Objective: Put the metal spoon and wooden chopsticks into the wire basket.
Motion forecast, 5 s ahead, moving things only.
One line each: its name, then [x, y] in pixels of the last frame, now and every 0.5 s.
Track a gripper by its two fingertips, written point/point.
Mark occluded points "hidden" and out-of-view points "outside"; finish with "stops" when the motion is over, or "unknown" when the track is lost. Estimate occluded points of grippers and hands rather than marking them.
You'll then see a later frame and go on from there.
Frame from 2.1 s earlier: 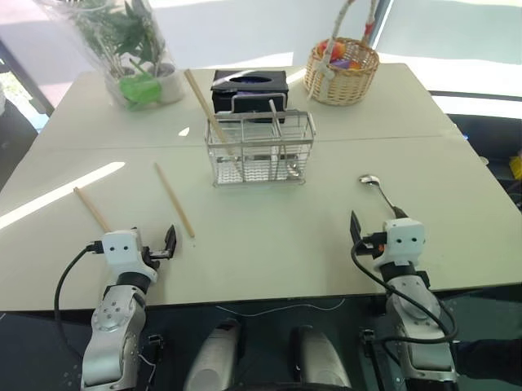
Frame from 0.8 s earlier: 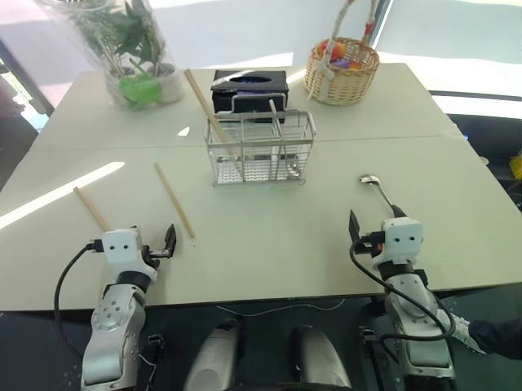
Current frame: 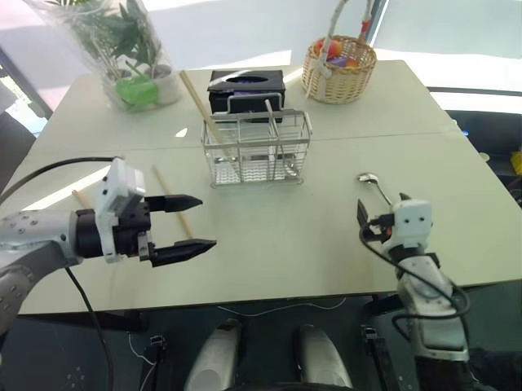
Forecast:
metal spoon: [387, 200] [387, 200] [386, 200] [385, 198] [371, 124] [343, 52] [285, 62] [276, 70] [281, 75] [279, 108] [278, 134]
left gripper: [203, 202]/[217, 242] [214, 197]/[229, 235] [215, 203]/[232, 240] [212, 196]/[232, 231] [195, 175]/[219, 206] [177, 153]/[206, 179] [172, 152]/[204, 174] [171, 155]/[202, 177] [171, 156]/[203, 178] [171, 156]/[204, 177] [166, 158]/[198, 178]
right gripper: [359, 199]/[400, 193] [365, 206]/[395, 193] [371, 196]/[399, 180] [373, 191]/[386, 186] [361, 110]/[369, 108] [335, 34]/[343, 34] [279, 52]/[286, 53] [271, 58]/[278, 59] [275, 58]/[284, 58] [270, 62]/[295, 56] [273, 53]/[312, 39]

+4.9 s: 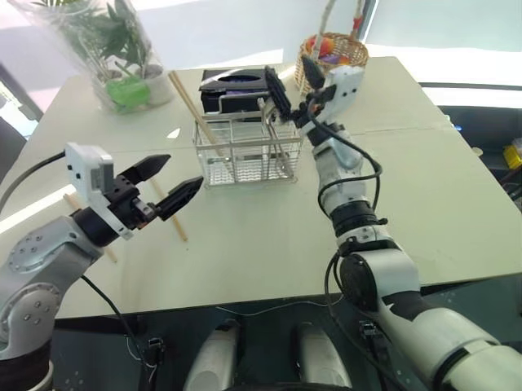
metal spoon: [278, 134] [281, 134] [285, 134] stops
wooden chopstick: [168, 204] [170, 202] [173, 200] [174, 200] [171, 201] [169, 202] [162, 194] [140, 139] [147, 63] [179, 62] [200, 55]
wooden chopstick: [91, 228] [94, 225] [98, 221] stops
left gripper: [170, 156]/[204, 177] [156, 168]/[189, 180] [144, 181]/[178, 182] [139, 184]/[170, 182] [150, 191]/[169, 189] [160, 198]/[169, 197] [158, 188]/[163, 188] [137, 114]/[142, 115] [146, 15]/[151, 16] [173, 17]/[179, 18] [190, 8]/[196, 8]
right gripper: [267, 66]/[303, 55] [286, 101]/[311, 91] [303, 161]/[310, 156] [308, 187]/[310, 184] [309, 191]/[310, 188] [309, 194]/[311, 192] [313, 193]/[315, 190] [317, 185]/[318, 182] [320, 165]/[322, 162] [318, 159]/[320, 156] [316, 160]/[317, 156]

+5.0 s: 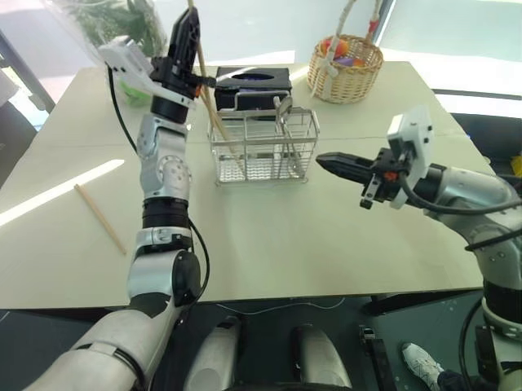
wooden chopstick: [200, 55] [223, 69] [232, 112] [232, 112] [232, 112] [230, 112] [232, 112] [241, 112] [234, 111] stops
wooden chopstick: [99, 220] [99, 220] [99, 220] [99, 220] [99, 220] [99, 221] [88, 182] [67, 83] [192, 29] [234, 59] [230, 72]
left gripper: [190, 8]/[196, 8] [217, 34]/[223, 34] [201, 42]/[240, 42] [137, 104]/[173, 101] [59, 186]/[95, 180] [83, 216]/[106, 212] [86, 183]/[92, 182] [67, 92]/[73, 92] [189, 15]/[194, 16] [233, 46]/[239, 47] [228, 75]/[232, 77]
right gripper: [316, 160]/[317, 156] [316, 156]/[317, 153] [316, 154]/[317, 151] [304, 179]/[306, 176] [290, 210]/[291, 207] [294, 215]/[295, 211] [297, 206]/[299, 202] [301, 189]/[303, 186] [316, 161]/[317, 158] [326, 148]/[329, 145] [325, 146]/[327, 143]

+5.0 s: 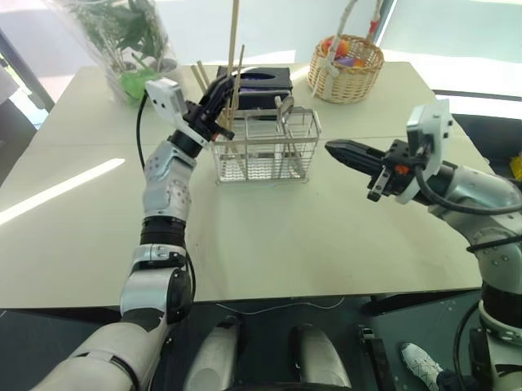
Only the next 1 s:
wooden chopstick: [230, 72] [229, 73] [229, 110]
left gripper: [228, 75]/[232, 77] [227, 77]/[232, 79] [201, 50]/[235, 55]

